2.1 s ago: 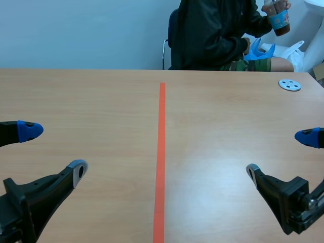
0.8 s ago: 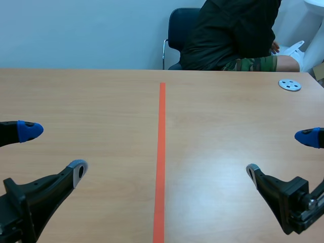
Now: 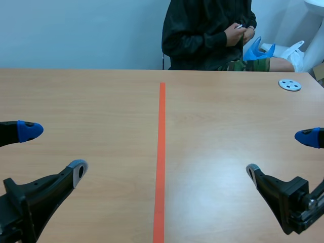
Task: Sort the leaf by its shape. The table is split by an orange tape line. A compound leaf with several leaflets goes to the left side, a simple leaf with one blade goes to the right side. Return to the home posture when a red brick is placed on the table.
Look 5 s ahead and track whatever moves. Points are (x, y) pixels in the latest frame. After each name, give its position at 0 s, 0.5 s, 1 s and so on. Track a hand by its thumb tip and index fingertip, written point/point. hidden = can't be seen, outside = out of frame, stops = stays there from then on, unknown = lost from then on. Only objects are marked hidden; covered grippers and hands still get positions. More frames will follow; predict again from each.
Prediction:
white card with green fern leaf on red brick: (238, 28) (220, 32) (223, 35) (227, 38) (229, 39) (230, 39) (231, 40) (201, 82) (171, 125) (159, 147) (160, 156)
smartphone: hidden hidden hidden hidden (260, 28) (267, 20) (274, 12) (270, 22) (265, 31) (268, 31) (277, 23)
hand on the left: (239, 24)/(246, 29) (212, 32)/(221, 37) (213, 35)/(223, 39) (216, 34)/(226, 40) (219, 35)/(229, 41) (220, 35)/(230, 42) (221, 35)/(231, 43) (200, 78)/(196, 89) (179, 121)/(162, 135) (191, 103)/(177, 118) (227, 45)/(225, 59)
hand on the right: (243, 30)/(245, 41) (243, 39)/(246, 45) (245, 41)/(248, 45) (250, 34)/(255, 42) (256, 23)/(264, 36) (262, 15)/(273, 26) (268, 7)/(282, 17) (266, 15)/(275, 25) (263, 23)/(268, 34) (267, 22)/(274, 32) (276, 16)/(288, 24)

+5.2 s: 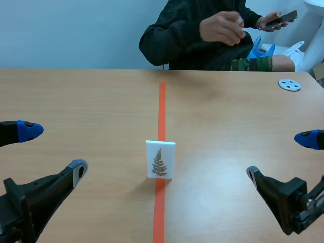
white card with green fern leaf on red brick: (160, 159) (160, 159) (160, 159) (160, 159) (160, 160) (158, 161) (165, 154) (229, 116) (284, 113) (309, 118) (302, 125)
smartphone: (280, 20) (279, 11) (277, 9) (278, 9) (271, 12) (264, 15) hidden hidden hidden (242, 28) hidden
hand on the left: (241, 21)/(244, 35) (240, 41)/(243, 46) (239, 45)/(243, 51) (240, 46)/(243, 51) (250, 40)/(254, 45) (260, 35)/(264, 39) outside outside outside (266, 37)/(277, 40) (265, 37)/(275, 39)
hand on the right: (280, 13)/(293, 20) (278, 6)/(290, 8) (278, 2)/(288, 6) (280, 2)/(286, 8) (275, 3)/(282, 11) (270, 4)/(277, 14) outside outside outside (239, 22)/(242, 35) outside
robot's right gripper: (274, 152) (242, 155) (201, 160) (171, 158) (157, 166) (157, 166) (159, 157) (225, 116) (294, 101) (316, 110) (304, 121)

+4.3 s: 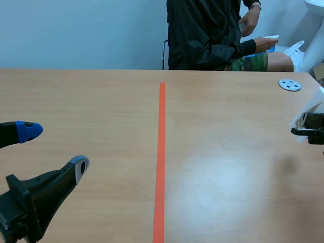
white card with green fern leaf on red brick: (312, 115) (305, 122) (299, 128) (295, 131) (293, 133) stops
white card with leaflet sprig on green brick: (270, 37) (267, 37) (266, 36) (268, 37) (266, 34) (260, 27) (251, 22) (244, 20) (247, 20) (205, 76) (170, 132)
hand on the left: (266, 37)/(278, 40) (265, 37)/(276, 39) (265, 37)/(276, 39) (267, 38)/(279, 40) (265, 35)/(276, 37) (257, 28)/(266, 30) (247, 26)/(255, 27) (236, 28)/(245, 27) (239, 28)/(248, 28) (199, 79)/(196, 86) (173, 123)/(158, 133)
hand on the right: (239, 22)/(242, 35) outside outside outside outside (234, 30)/(240, 35) (250, 21)/(255, 28) (250, 22)/(248, 30) (256, 33)/(253, 43) (255, 46)/(255, 54) (253, 52)/(255, 58)
robot's right gripper: (308, 113) (316, 118) (294, 125) (294, 131) (300, 100) (300, 73) (274, 95) (255, 142) (251, 132) (240, 139) (240, 139)

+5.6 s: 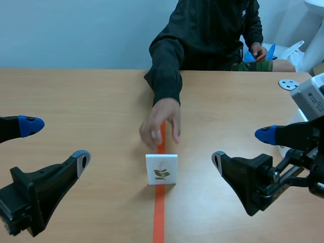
white card with leaflet sprig on green brick: (162, 169) (162, 169) (162, 169) (162, 169) (162, 169) (158, 170) (166, 165) (225, 142) (292, 139) (291, 145) (291, 150)
white card with brown fern leaf on yellow brick: hidden hidden hidden hidden hidden hidden hidden hidden (265, 36) (258, 32) (250, 27)
hand on the left: (177, 141)/(155, 148) (201, 111)/(187, 118) (224, 81)/(220, 87) (248, 51)/(252, 56) (248, 52)/(251, 57) (248, 52)/(251, 57) (247, 52)/(250, 57) (248, 51)/(251, 55) (250, 47)/(253, 50) (247, 39)/(254, 43) (245, 32)/(254, 36)
hand on the right: (254, 54)/(257, 61) outside outside outside outside outside outside outside (266, 31)/(272, 27) (261, 31)/(267, 29) (256, 31)/(262, 31)
robot's right gripper: (238, 144) (217, 150) (199, 168) (168, 170) (159, 176) (160, 176) (166, 169) (230, 142) (287, 140) (290, 149) (289, 150)

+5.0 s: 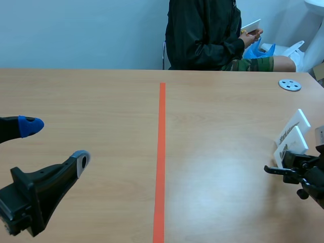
white card with brown fern leaf on yellow brick: (250, 27) (249, 27) (249, 26) (249, 26) (249, 26) (248, 25) (254, 21) (249, 12) (224, 45) (191, 109) (158, 172)
hand on the left: (245, 32)/(254, 36) (244, 33)/(253, 36) (244, 33)/(254, 36) (244, 33)/(254, 36) (243, 33)/(254, 36) (242, 32)/(253, 34) (246, 29)/(255, 30) (240, 23)/(251, 22) (220, 53)/(222, 52) (195, 108)/(182, 108) (170, 164)/(142, 165)
hand on the right: (256, 31)/(262, 31) (248, 50)/(249, 57) (248, 50)/(249, 57) (248, 50)/(249, 58) (247, 50)/(247, 58) (246, 49)/(244, 57) (246, 49)/(244, 57) (245, 48)/(245, 56) (244, 47)/(247, 55) (246, 47)/(249, 53) (247, 47)/(251, 51)
robot's right gripper: (289, 150) (289, 151) (291, 151) (297, 132) (304, 97) (271, 97) (237, 119) (223, 130) (221, 145) (236, 137) (237, 138)

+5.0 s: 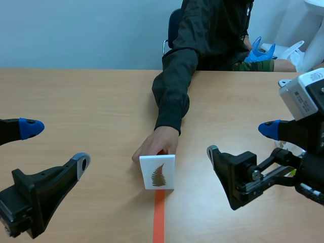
white card with brown fern leaf on yellow brick: (158, 172) (158, 172) (158, 172) (158, 172) (158, 172) (158, 172) (154, 176) (163, 162) (211, 141) (284, 147) (292, 170)
white card with broad leaf on yellow brick: hidden hidden hidden hidden hidden hidden (271, 44) (263, 33) (259, 35) stops
hand on the left: (170, 164)/(142, 165) (211, 101)/(198, 102) (250, 41)/(252, 47) (256, 44)/(258, 50) (257, 45)/(259, 51) (257, 46)/(259, 52) (258, 45)/(261, 51) (257, 42)/(261, 49) (253, 42)/(257, 48) (249, 43)/(258, 48) (249, 44)/(259, 46)
hand on the right: (247, 47)/(251, 51) outside outside outside outside outside (266, 42)/(273, 43) (266, 29)/(273, 35) (261, 34)/(269, 37) (258, 43)/(265, 41) (258, 44)/(263, 42)
robot's right gripper: (237, 138) (238, 139) (224, 152) (183, 176) (157, 172) (155, 175) (157, 184) (160, 166) (209, 146) (274, 151) (284, 176)

